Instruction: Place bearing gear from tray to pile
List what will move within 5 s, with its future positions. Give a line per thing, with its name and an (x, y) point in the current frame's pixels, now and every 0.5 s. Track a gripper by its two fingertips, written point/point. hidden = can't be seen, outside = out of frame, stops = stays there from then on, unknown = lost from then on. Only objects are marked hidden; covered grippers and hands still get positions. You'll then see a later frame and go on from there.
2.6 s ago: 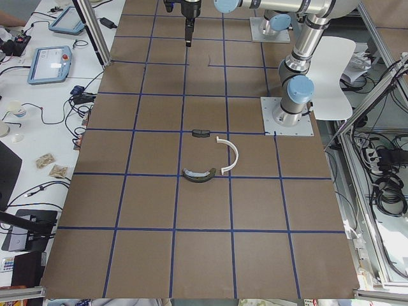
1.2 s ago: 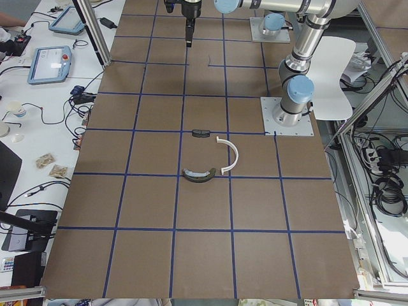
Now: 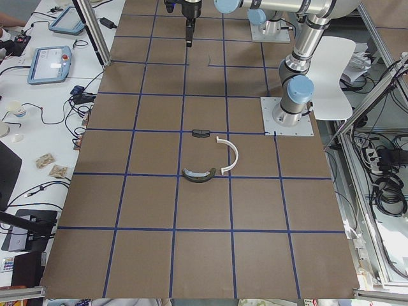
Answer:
robot's right gripper: outside outside outside outside outside outside outside outside outside (174, 21)/(171, 18) (183, 52)/(181, 49)

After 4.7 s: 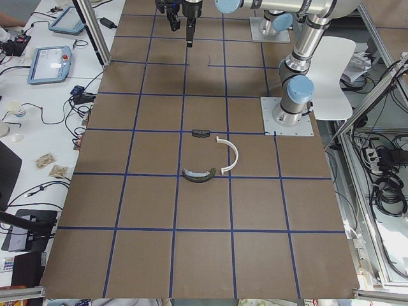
small black bearing gear: (175, 30) (178, 41) (182, 52) (185, 63) (186, 63) (186, 63) (186, 63) (186, 63) (186, 63) (185, 63) (184, 70)
robot's left gripper: (190, 47)/(192, 35) (190, 48)/(192, 35) (191, 48)/(193, 35) (193, 48)/(195, 36) (191, 49)/(192, 36) (183, 54)/(184, 43) (182, 61)/(182, 50) (186, 66)/(186, 56) (185, 67)/(186, 58) (186, 66)/(186, 63) (183, 63)/(183, 61)
robot's right gripper: (176, 33)/(174, 30) (185, 58)/(184, 55) (188, 65)/(187, 61) (181, 55)/(179, 46) (173, 21)/(170, 12) outside outside outside outside outside outside

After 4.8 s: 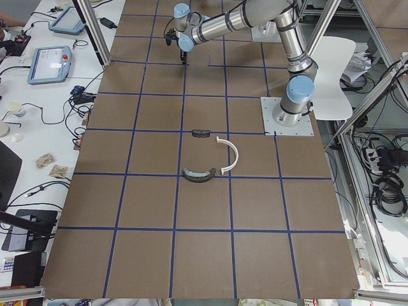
small black bearing gear: (184, 62) (183, 84) (182, 105) (180, 126) (190, 144) (192, 147) stops
small black bearing gear: hidden hidden hidden (182, 6) (183, 48) hidden hidden hidden (184, 63) stops
robot's left gripper: (184, 64)/(185, 61) (176, 70)/(177, 68) (172, 97)/(174, 94) (181, 129)/(182, 125) (191, 147)/(192, 143) (187, 149)/(189, 140) (171, 124)/(177, 110) (170, 94)/(172, 81) (179, 70)/(178, 59) (186, 66)/(185, 56) (187, 67)/(187, 61)
robot's right gripper: outside outside outside (183, 8)/(182, 6) (184, 50)/(184, 48) (184, 62)/(185, 59) (180, 58)/(181, 49) (175, 25)/(178, 15) outside outside outside

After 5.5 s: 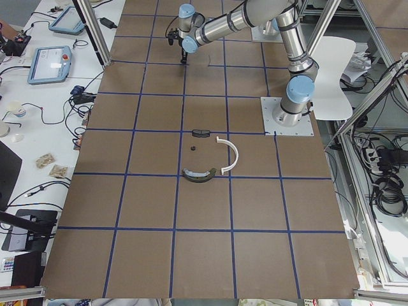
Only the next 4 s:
small black bearing gear: (184, 63) (174, 73) (176, 94) (184, 122) (192, 149) (194, 152) stops
robot's left gripper: (184, 63)/(184, 61) (175, 69)/(175, 67) (173, 102)/(174, 99) (186, 136)/(187, 133) (194, 152)/(195, 148) (196, 153)/(197, 150) (196, 153)/(196, 149) (188, 137)/(191, 127) (187, 98)/(190, 88)

